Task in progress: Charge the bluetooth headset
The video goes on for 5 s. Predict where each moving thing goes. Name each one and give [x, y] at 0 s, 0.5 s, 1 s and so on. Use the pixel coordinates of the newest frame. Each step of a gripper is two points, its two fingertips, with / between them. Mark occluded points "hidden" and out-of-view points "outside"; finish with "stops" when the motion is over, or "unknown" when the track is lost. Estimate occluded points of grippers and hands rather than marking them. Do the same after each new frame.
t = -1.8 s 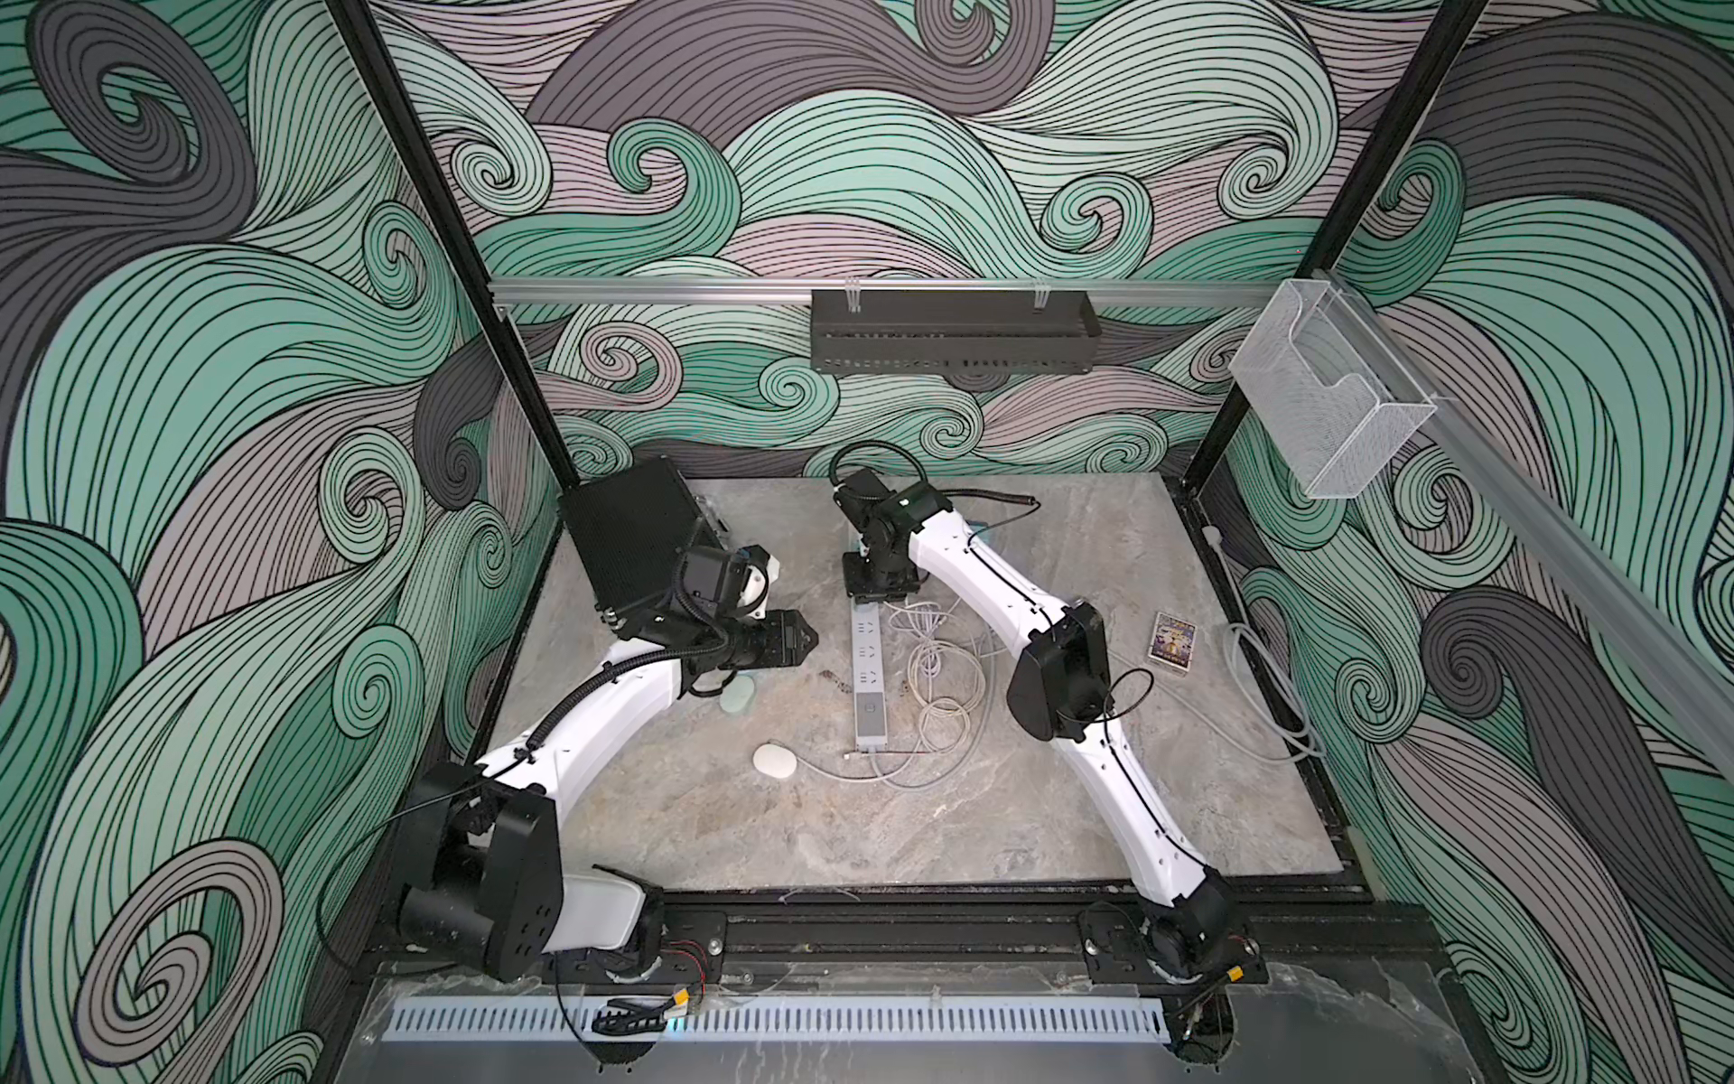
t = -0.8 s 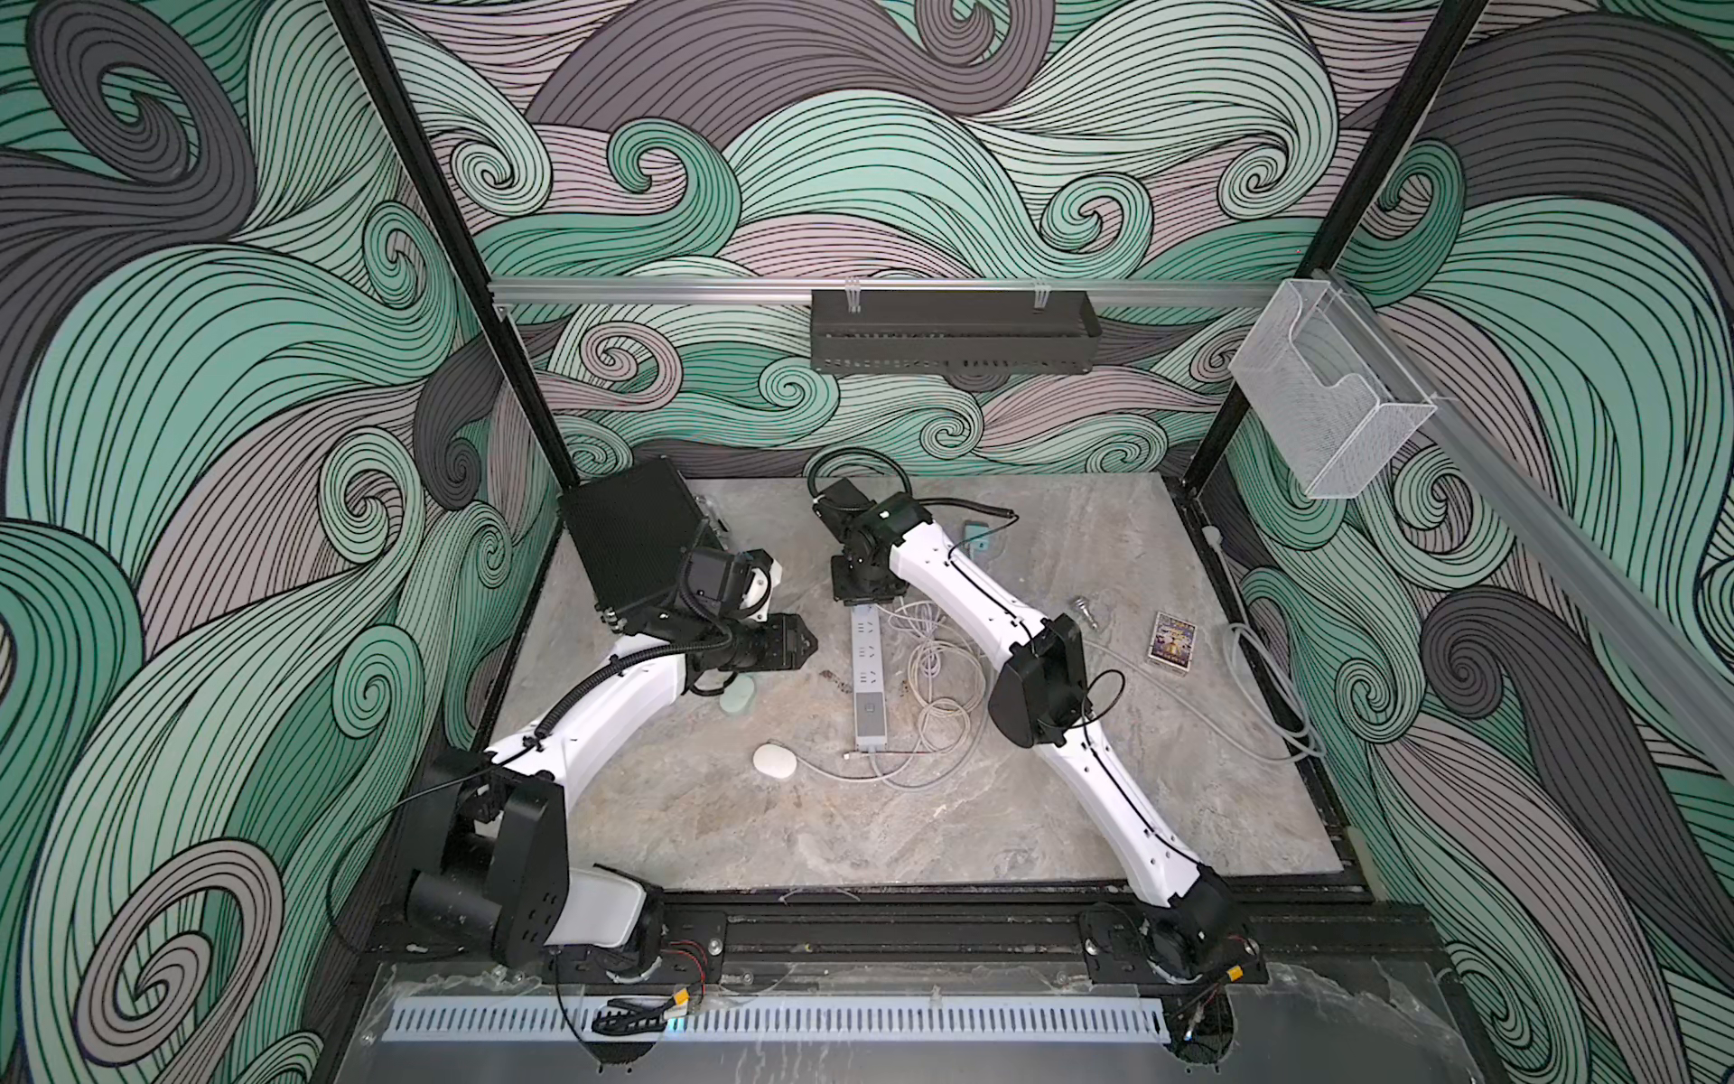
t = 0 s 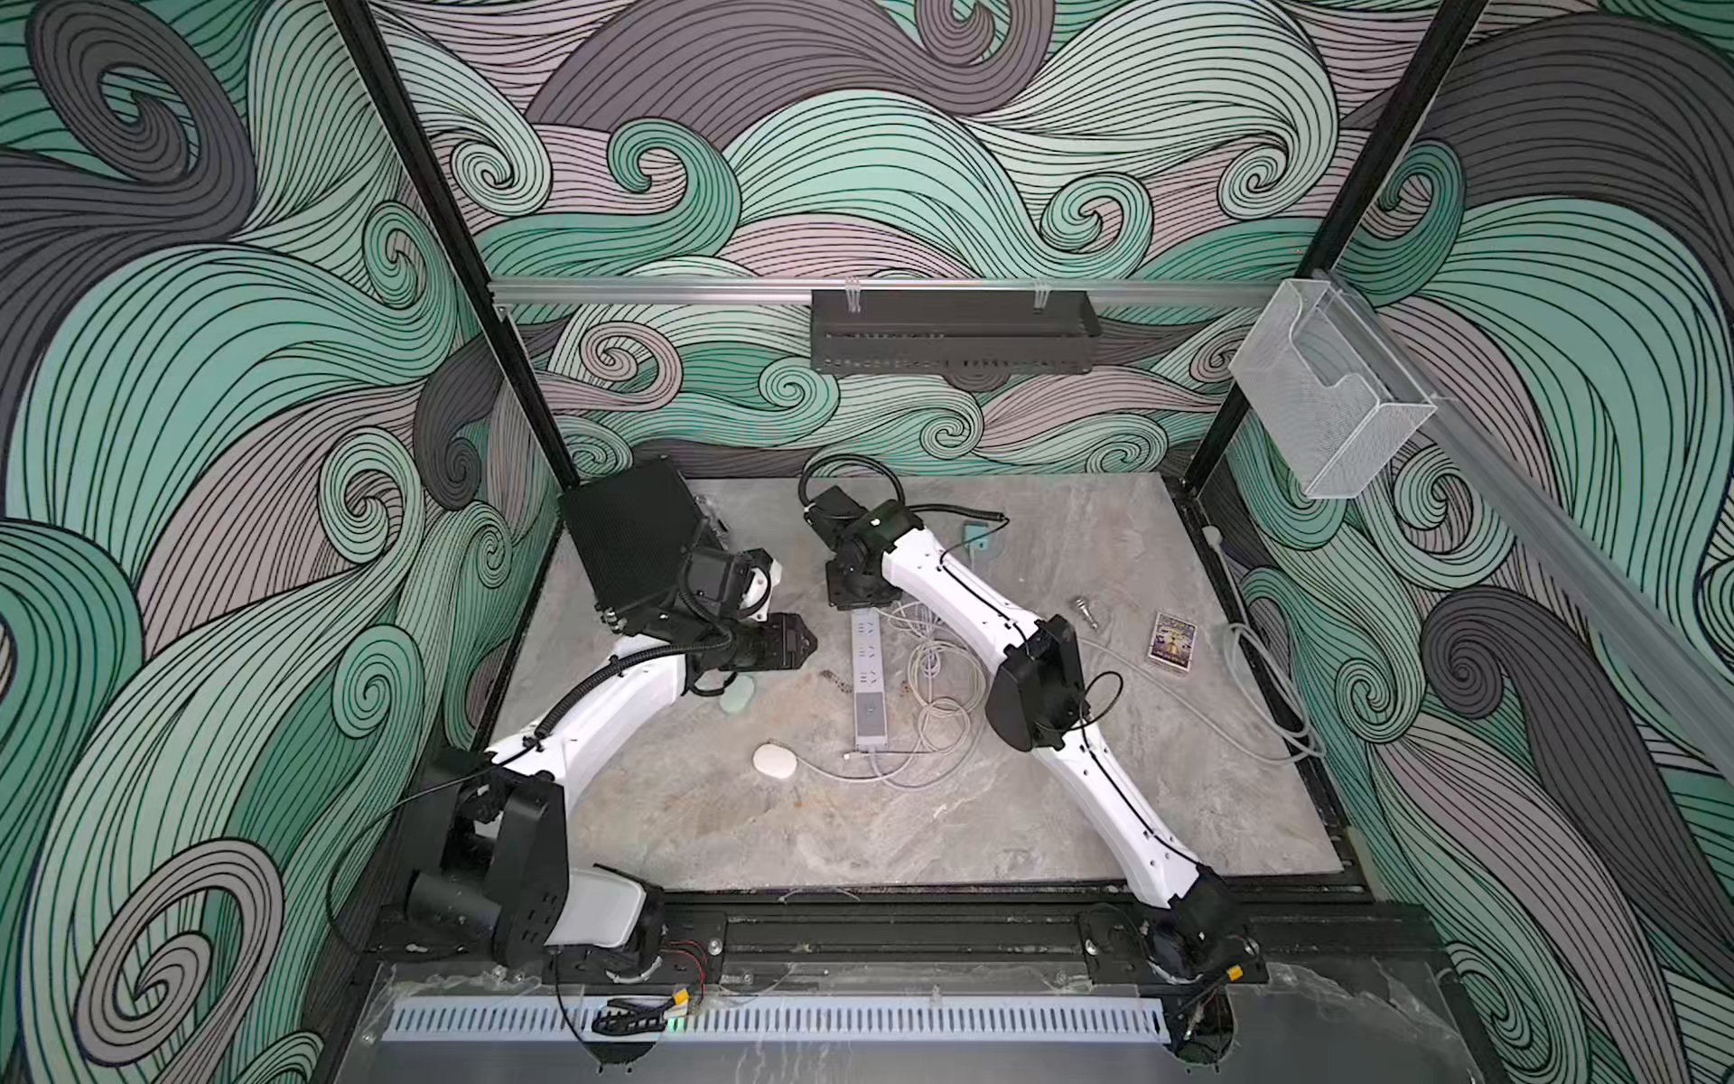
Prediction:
teal charger plug: [975, 539] [975, 539] hidden hidden hidden hidden hidden hidden [921, 585] stops
robot's left gripper: [779, 646]/[813, 643] [772, 640]/[807, 638] [778, 636]/[813, 636] [822, 609]/[854, 615] [839, 589]/[869, 598] [846, 586]/[878, 596] [835, 564]/[879, 573] [856, 567]/[897, 571] [877, 602]/[910, 586] [892, 590]/[908, 572] [899, 580]/[906, 570]
robot's right gripper: [851, 599]/[873, 597] [831, 609]/[869, 603] [899, 590]/[936, 589] [969, 587]/[988, 589] [971, 561]/[980, 563] [973, 564]/[976, 565] [995, 547]/[997, 547] [989, 601]/[991, 600] [957, 614]/[958, 612] [945, 611]/[946, 609] [933, 627]/[950, 597]

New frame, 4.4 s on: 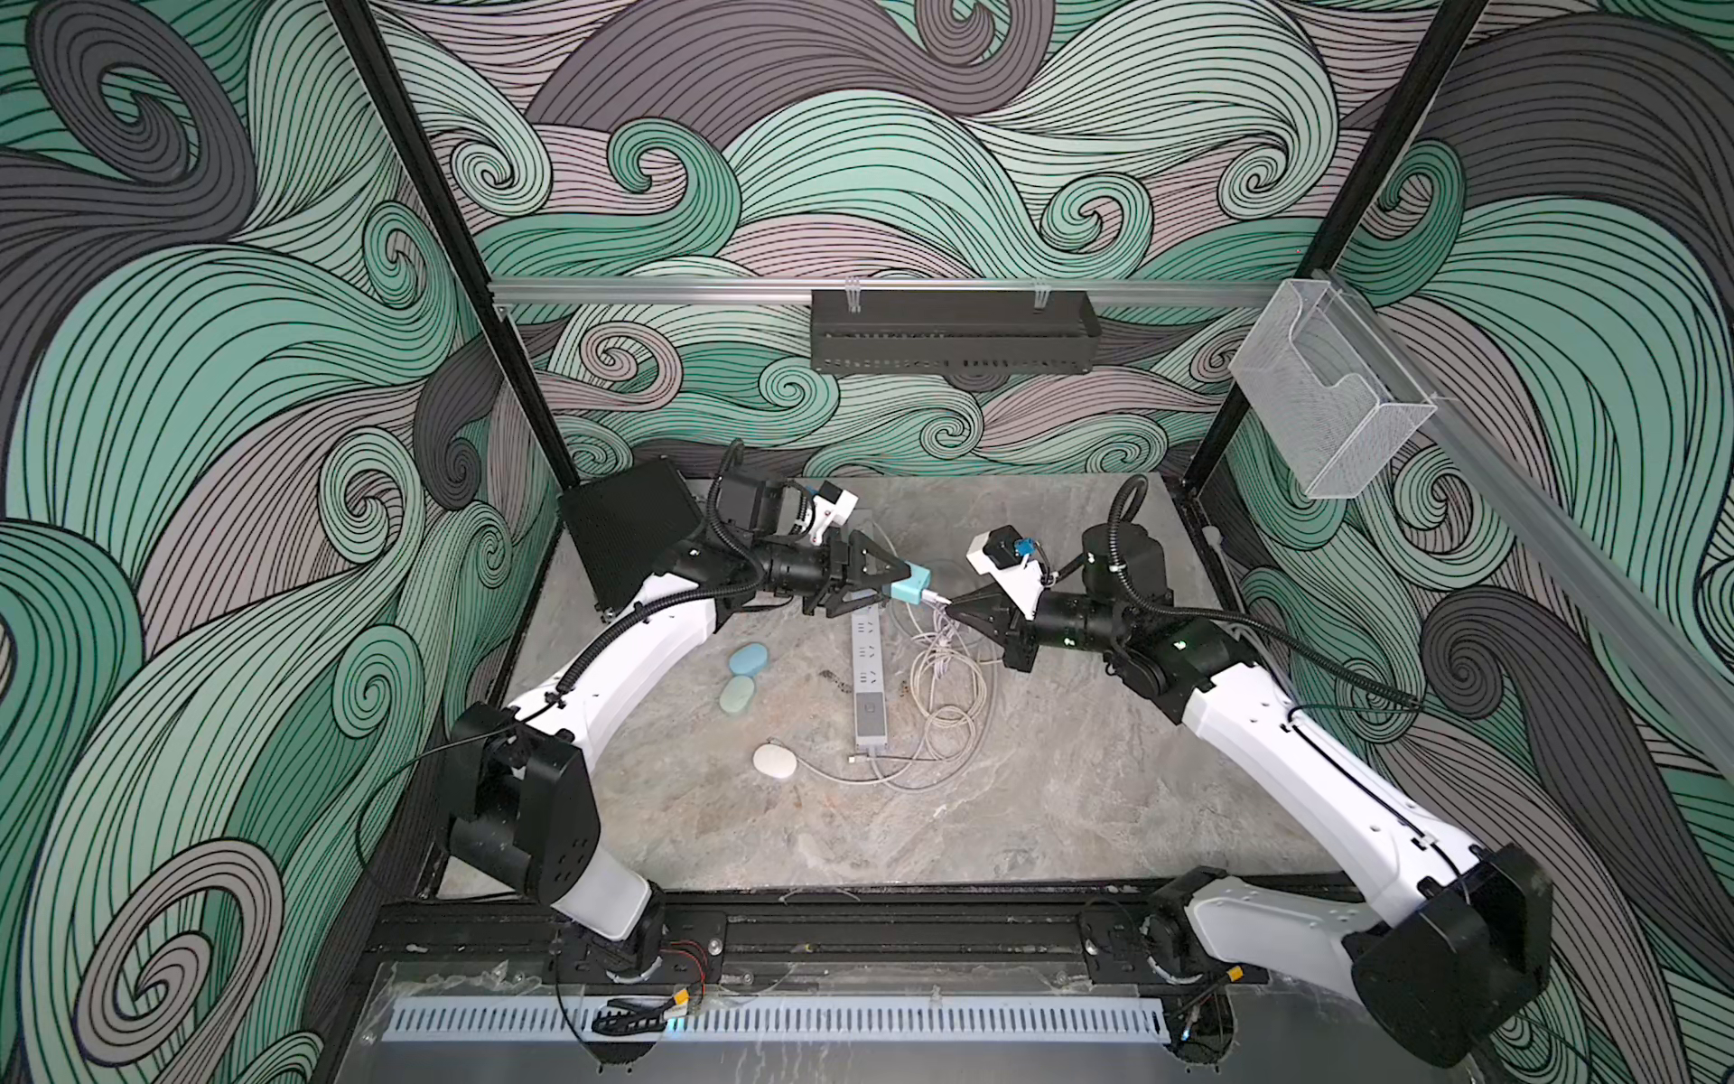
teal charger plug: [910, 583] [909, 584] [907, 585] [904, 583] [901, 579] [898, 577] [900, 585] [898, 604] [882, 629] [871, 653] [870, 669]
robot's left gripper: [889, 592]/[907, 573] [899, 580]/[906, 570] [898, 583]/[905, 574] [900, 579]/[906, 571] [899, 571]/[905, 563] [896, 566]/[901, 557] [838, 586]/[859, 571] [780, 618]/[813, 617] [769, 639]/[802, 642] stops
robot's right gripper: [947, 609]/[948, 607] [935, 625]/[948, 600] [917, 608]/[935, 603] [909, 576]/[917, 589] [907, 563]/[910, 578] [905, 559]/[907, 570] [920, 572]/[927, 579] [893, 602]/[911, 603] [877, 620]/[895, 618] [868, 644]/[885, 641] [866, 663]/[883, 661]

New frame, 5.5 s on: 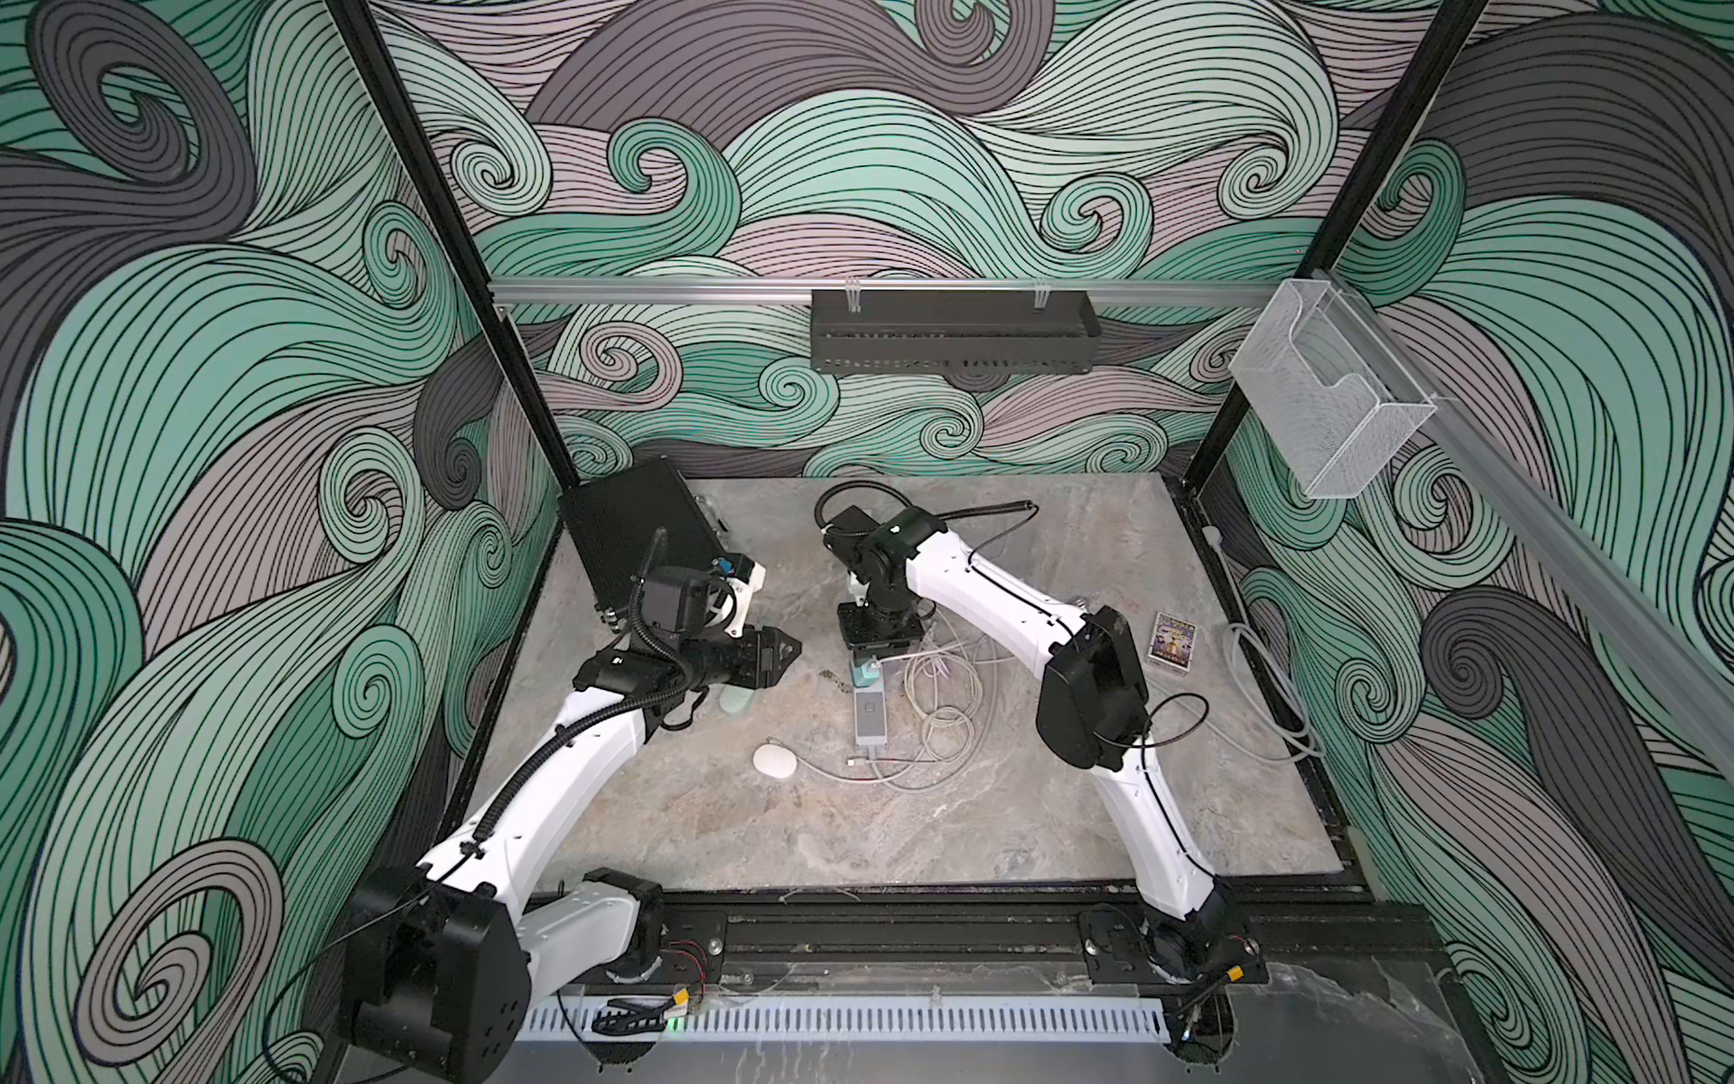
robot's left gripper: [765, 642]/[798, 647] [765, 642]/[798, 647] [765, 642]/[798, 647] [767, 642]/[800, 648] [768, 643]/[800, 649] [768, 643]/[800, 649] [768, 646]/[800, 651] [768, 646]/[800, 651] [763, 647]/[796, 652] [740, 657]/[779, 659] [721, 715]/[757, 696]
robot's right gripper: [860, 662]/[877, 660] [864, 663]/[880, 660] [868, 662]/[885, 660] [865, 658]/[882, 655] [863, 657]/[880, 655] [859, 659]/[877, 657] [856, 663]/[873, 662] [856, 662]/[873, 661] [847, 662]/[873, 660] [845, 643]/[887, 634] [924, 736]/[956, 716]

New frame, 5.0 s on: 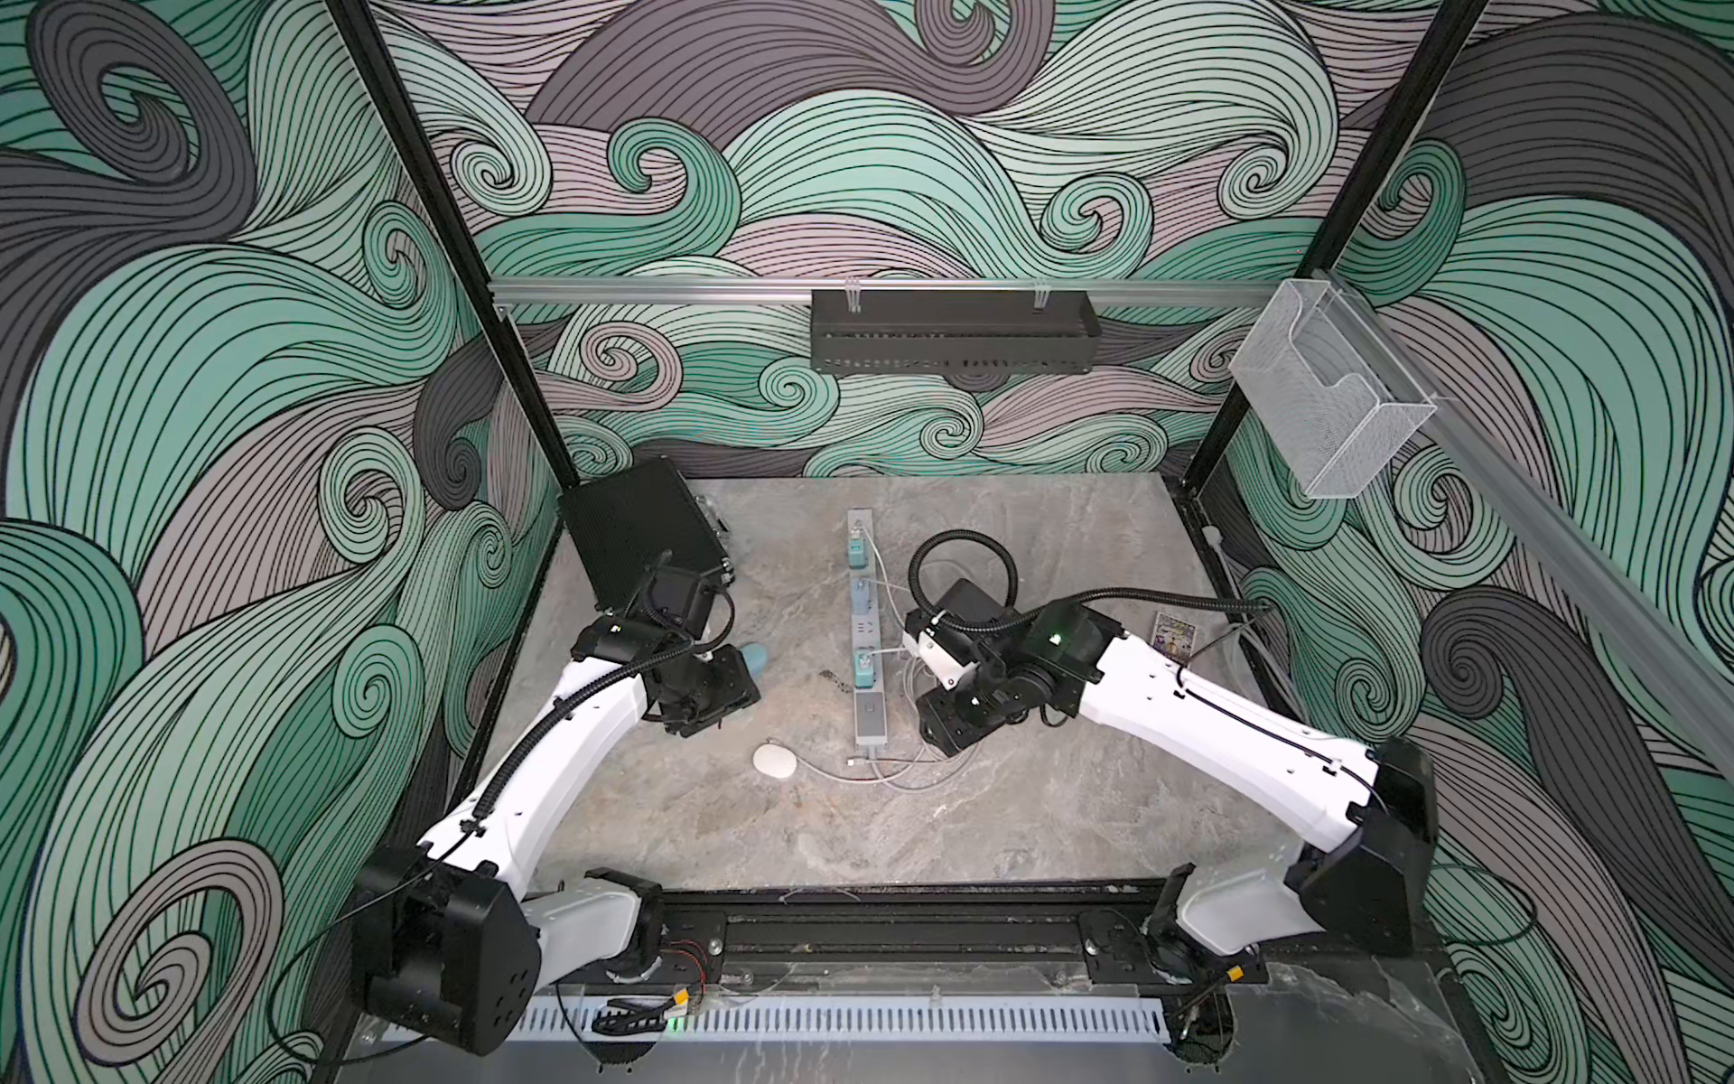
white earbud case: [775, 762] [775, 762] [775, 762] [775, 762] [774, 762] [776, 757] [798, 725] [818, 707] [810, 716] stops
robot's left gripper: [721, 715]/[757, 696] [741, 777]/[771, 744] [761, 773]/[789, 738] [763, 780]/[789, 748] [766, 781]/[789, 754] [766, 781]/[787, 759] [792, 725]/[816, 719] [810, 716]/[828, 725] [802, 739]/[822, 742] stops
robot's right gripper: [924, 736]/[956, 716] [940, 768]/[970, 750] [949, 764]/[975, 756] [945, 750]/[969, 750] [948, 748]/[973, 750] [950, 747]/[974, 748] [954, 761]/[970, 751] [924, 744]/[937, 728] [913, 761]/[921, 745] [879, 764]/[885, 744] [861, 769]/[867, 748]

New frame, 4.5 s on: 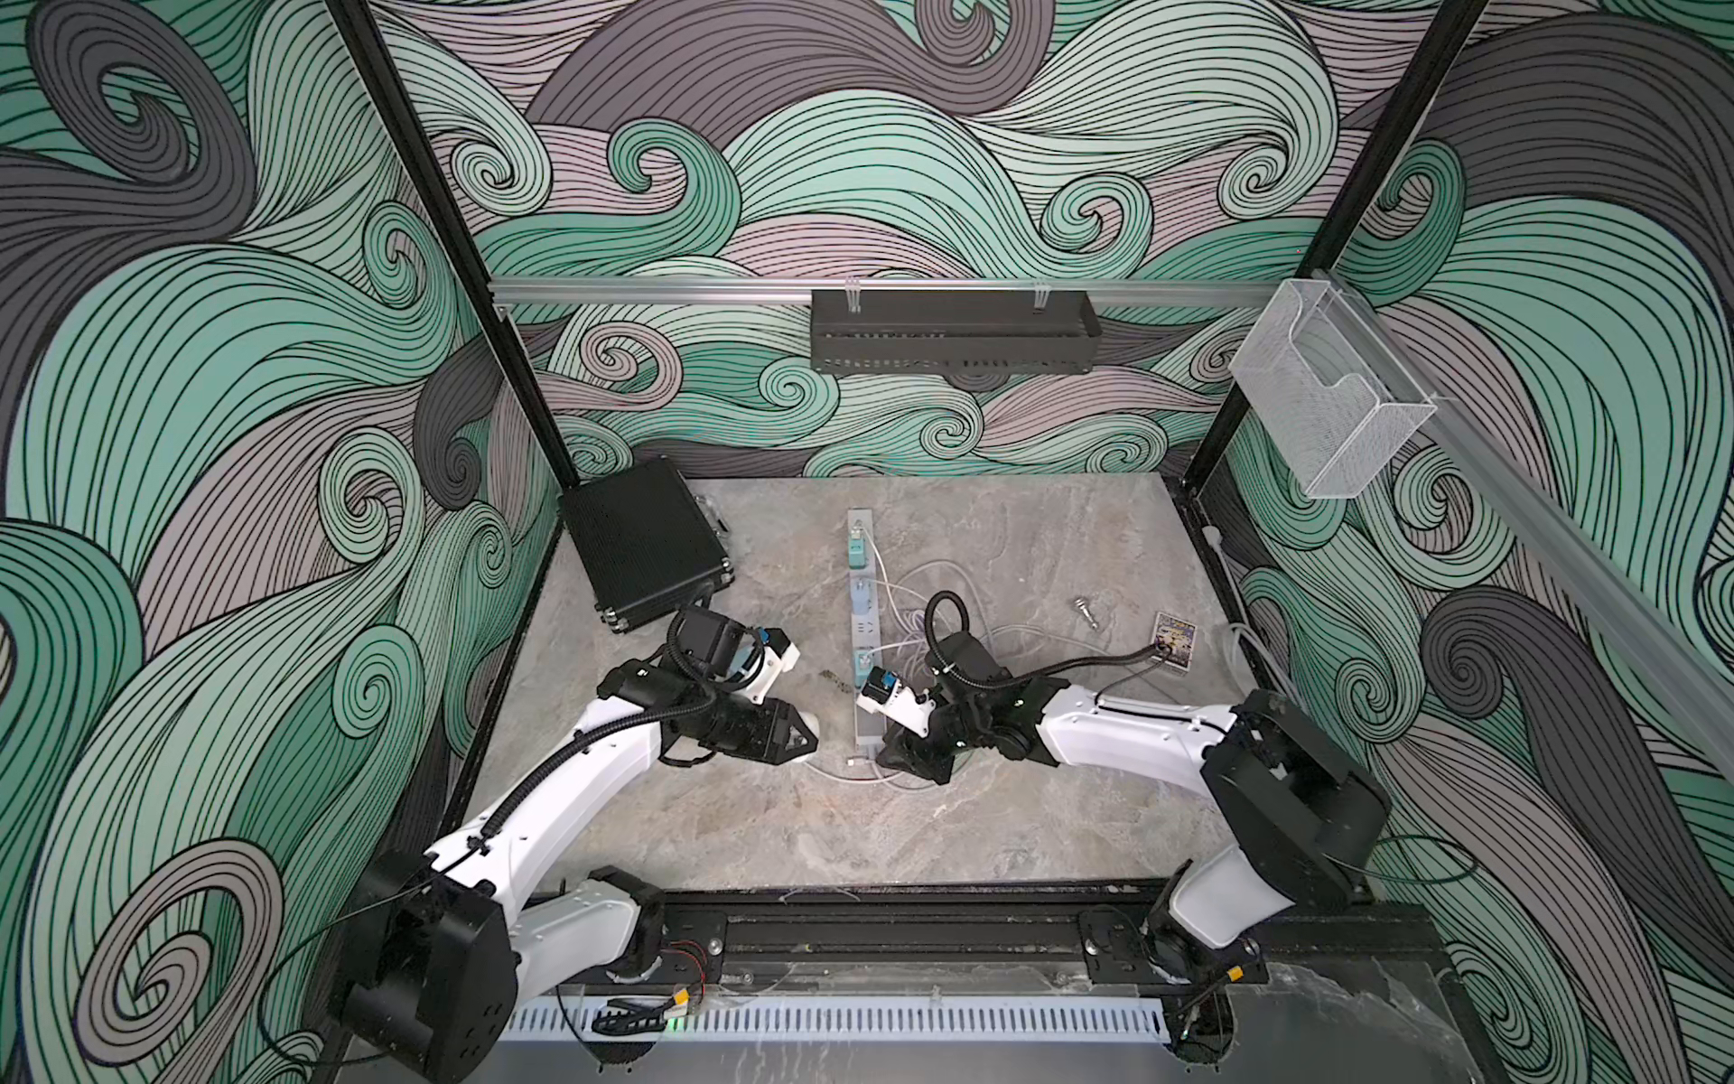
white earbud case: [802, 726] [802, 725] [802, 724] [802, 724] [801, 722] [799, 721] [799, 718] [797, 718] [797, 717] [801, 710] [815, 691]
robot's left gripper: [791, 743]/[813, 746] [792, 742]/[813, 745] [791, 740]/[813, 744] [790, 738]/[812, 743] [788, 737]/[810, 741] [786, 736]/[808, 740] [785, 734]/[807, 738] [785, 733]/[807, 737] [785, 733]/[807, 737] [786, 729]/[808, 736] [810, 702]/[827, 717]
robot's right gripper: [879, 764]/[885, 744] [861, 769]/[867, 748] [857, 769]/[861, 751] [856, 768]/[859, 752] [860, 764]/[862, 755] [861, 768]/[863, 757] [863, 770]/[864, 759] [862, 771]/[862, 759] [864, 764]/[864, 761] [879, 740]/[879, 737] [883, 702]/[884, 700]

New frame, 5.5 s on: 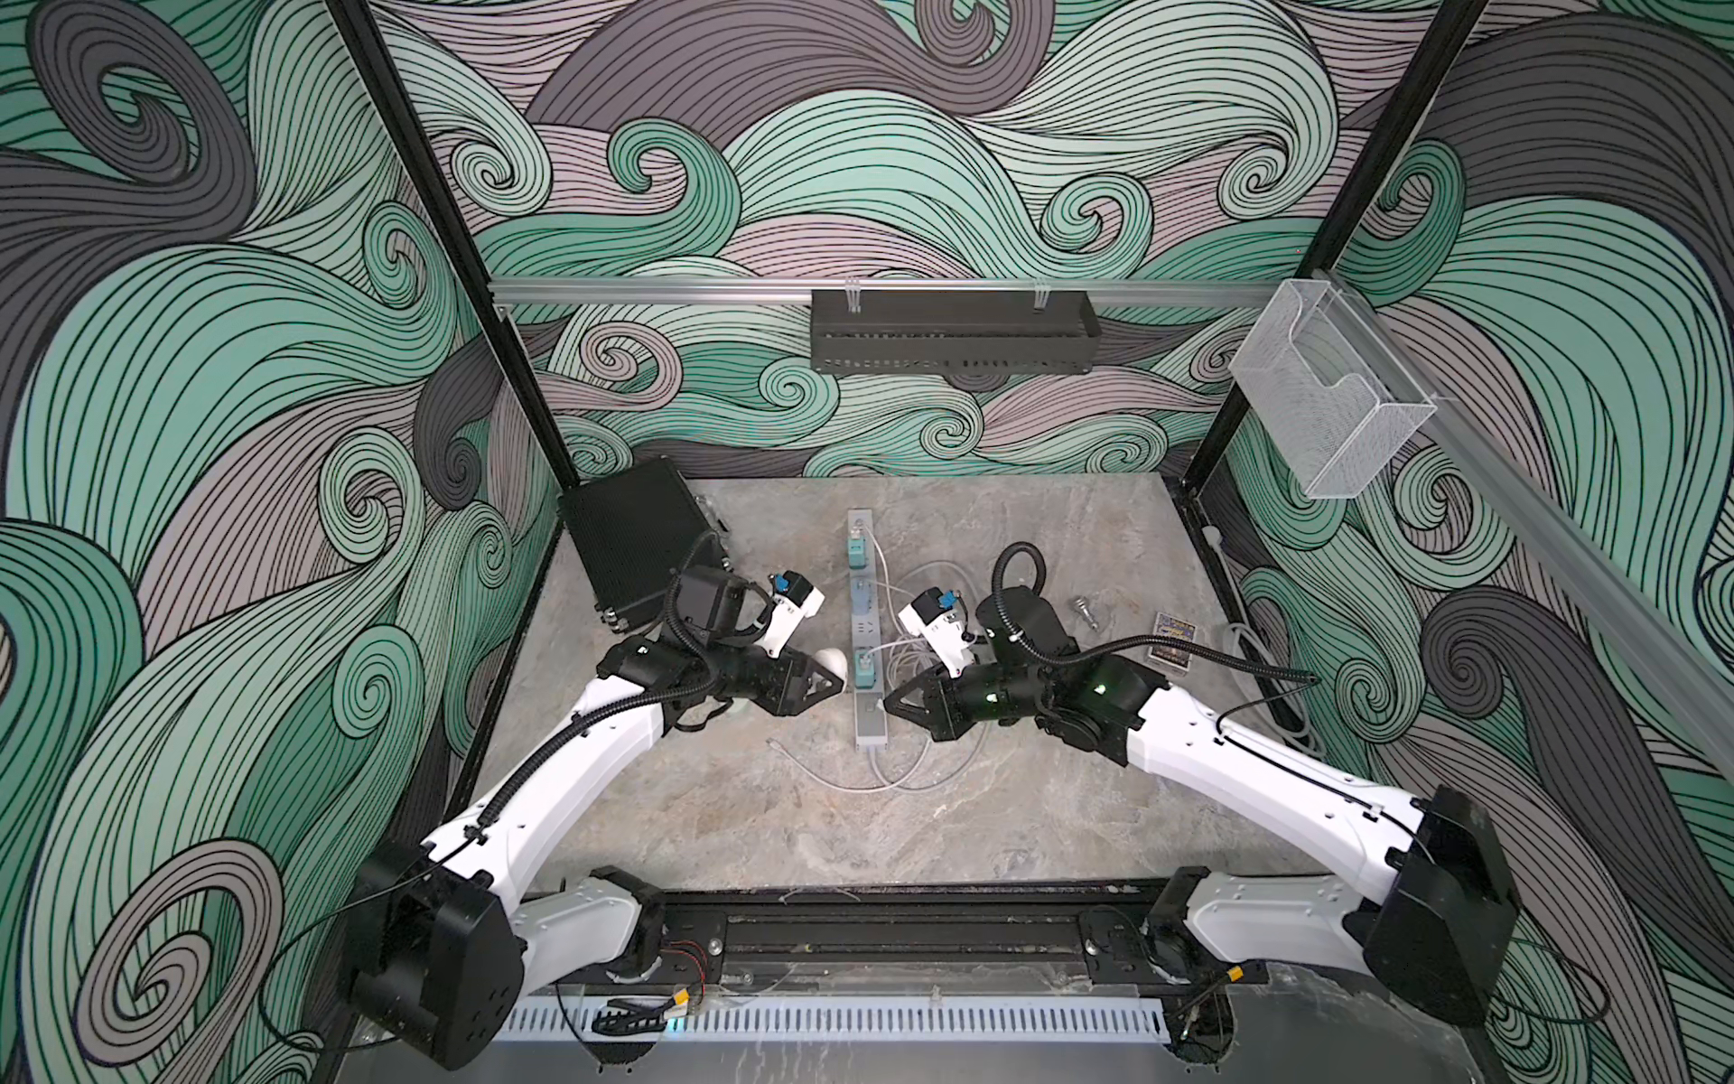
white earbud case: [829, 667] [837, 677] [840, 681] [843, 684] [843, 689] [843, 691] [843, 690] [838, 696] [816, 728] stops
robot's left gripper: [820, 675]/[839, 686] [827, 686]/[846, 698] [831, 690]/[849, 702] [833, 694]/[850, 707] [835, 698]/[852, 712] [834, 699]/[853, 714] [836, 703]/[854, 718] [831, 701]/[852, 713] [802, 741]/[826, 747] [796, 723]/[821, 725] [797, 723]/[824, 726]
robot's right gripper: [886, 704]/[888, 703] [874, 698]/[876, 697] [871, 701]/[872, 700] [869, 702]/[871, 701] [871, 703]/[873, 702] [867, 706]/[870, 705] [866, 705]/[868, 703] [866, 687]/[879, 680] [936, 651]/[968, 643] [954, 663]/[987, 662] [958, 670]/[992, 668]

